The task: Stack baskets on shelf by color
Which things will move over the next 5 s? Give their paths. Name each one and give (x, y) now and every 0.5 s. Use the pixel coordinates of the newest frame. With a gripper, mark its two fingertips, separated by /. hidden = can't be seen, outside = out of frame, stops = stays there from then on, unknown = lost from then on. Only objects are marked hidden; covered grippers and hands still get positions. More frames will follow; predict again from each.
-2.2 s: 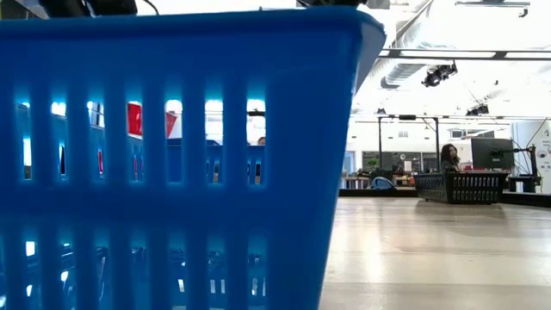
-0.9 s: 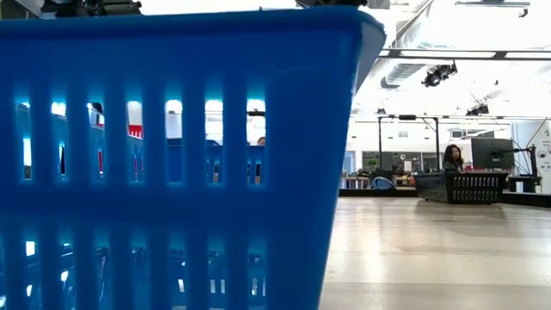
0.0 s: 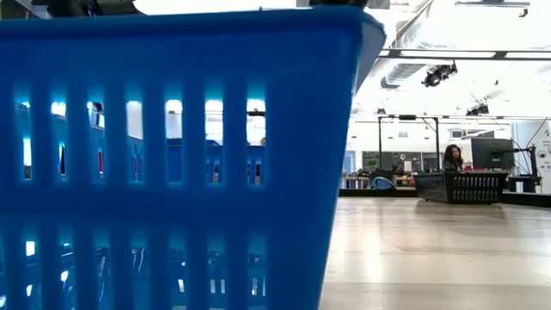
black plastic basket: hidden hidden hidden hidden hidden hidden hidden hidden hidden (548, 162) (476, 123)
left gripper: (94, 122)/(109, 122) (100, 99)/(119, 99) (106, 77)/(125, 77) (110, 70)/(129, 70) (112, 69)/(131, 69) (119, 69)/(138, 69) stops
right gripper: (325, 82)/(338, 82) (353, 64)/(365, 64) outside outside outside outside outside outside outside outside outside

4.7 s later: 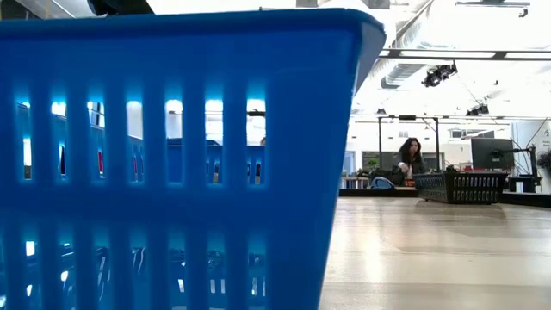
black plastic basket: (548, 162) (428, 97) (320, 50) (268, 36) (262, 38) (263, 47) (263, 67) (263, 93) (263, 119) (263, 122) (261, 135)
left gripper: (121, 69)/(139, 69) (118, 71)/(137, 71) (116, 76)/(135, 76) (115, 83)/(134, 83) stops
right gripper: outside (426, 19)/(435, 21) (359, 19)/(367, 20) (299, 23)/(305, 23) (287, 32)/(293, 32) (287, 45)/(293, 45) (285, 67)/(291, 67) (282, 92)/(289, 92) (280, 116)/(286, 116) (280, 121)/(286, 121) (279, 129)/(285, 129)

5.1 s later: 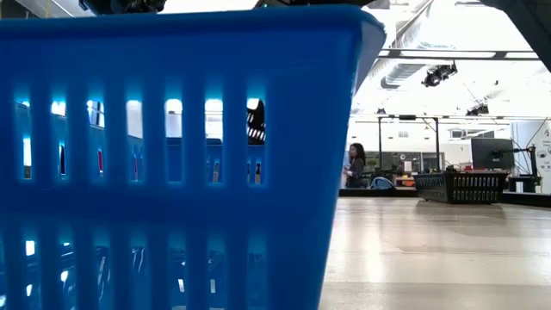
black plastic basket: (261, 138) (258, 159) hidden hidden hidden hidden hidden hidden hidden hidden hidden
left gripper: (115, 86)/(134, 86) (115, 86)/(134, 86) (115, 86)/(134, 86) (115, 86)/(134, 86) (115, 86)/(134, 86) (115, 86)/(134, 86) (115, 86)/(134, 86) (113, 85)/(132, 85) (110, 80)/(129, 80) (107, 73)/(127, 73) (104, 66)/(124, 66)
right gripper: (279, 131)/(285, 131) (272, 138)/(288, 138) (275, 121)/(291, 121) (279, 117)/(294, 117) (282, 114)/(298, 114) (284, 112)/(300, 112) (285, 109)/(301, 109) (290, 100)/(306, 100) (312, 93)/(327, 93) (345, 90)/(358, 90) (377, 88)/(390, 87)

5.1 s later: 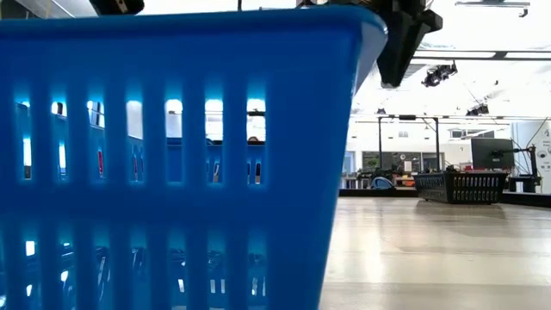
red plastic basket: hidden hidden hidden hidden hidden hidden hidden hidden hidden (26, 60) (65, 43)
left gripper: (103, 65)/(124, 65) (70, 72)/(93, 72) (37, 80)/(62, 80) outside outside outside outside outside outside outside (22, 30)/(28, 30)
right gripper: (384, 87)/(396, 86) (377, 85)/(387, 85) (371, 84)/(379, 84) (365, 85)/(372, 85) (361, 85)/(368, 85) (359, 85)/(367, 85) (359, 85)/(366, 85) (358, 85)/(366, 85) (357, 85)/(364, 85) (351, 86)/(359, 86) (344, 87)/(354, 87)

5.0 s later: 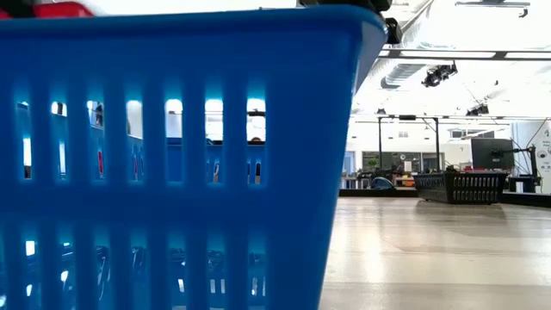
red plastic basket: (65, 43) (112, 52) hidden hidden (132, 105) (135, 126) (132, 140) (130, 149) stops
left gripper: (22, 30)/(28, 30) (69, 41)/(75, 41) (82, 59)/(88, 59) (89, 78)/(95, 78) (96, 97)/(101, 97) (96, 114)/(102, 114) (96, 124)/(102, 124) (94, 134)/(104, 134) stops
right gripper: (344, 87)/(354, 87) (339, 88)/(349, 88) (336, 88)/(346, 88) (329, 88)/(340, 88) (324, 89)/(336, 89) (323, 89)/(335, 89) (323, 89)/(335, 89) (323, 89)/(335, 89) (324, 89)/(336, 89) (357, 93)/(367, 93) (409, 100)/(417, 100)

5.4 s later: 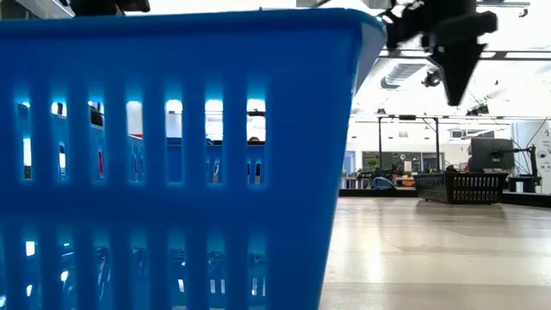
black plastic basket: (461, 187) (461, 187) (461, 187) (461, 187) (461, 187) (461, 187) (473, 188) (456, 166) (406, 118) (336, 55) (291, 35)
right gripper: (450, 106)/(457, 105) (479, 125)/(487, 124) (456, 139)/(462, 138) (454, 159)/(463, 158) (460, 175)/(469, 175) (464, 180)/(470, 180) (482, 184)/(487, 183) (455, 158)/(461, 158) (403, 104)/(409, 103) (341, 38)/(347, 38) (299, 19)/(305, 19)

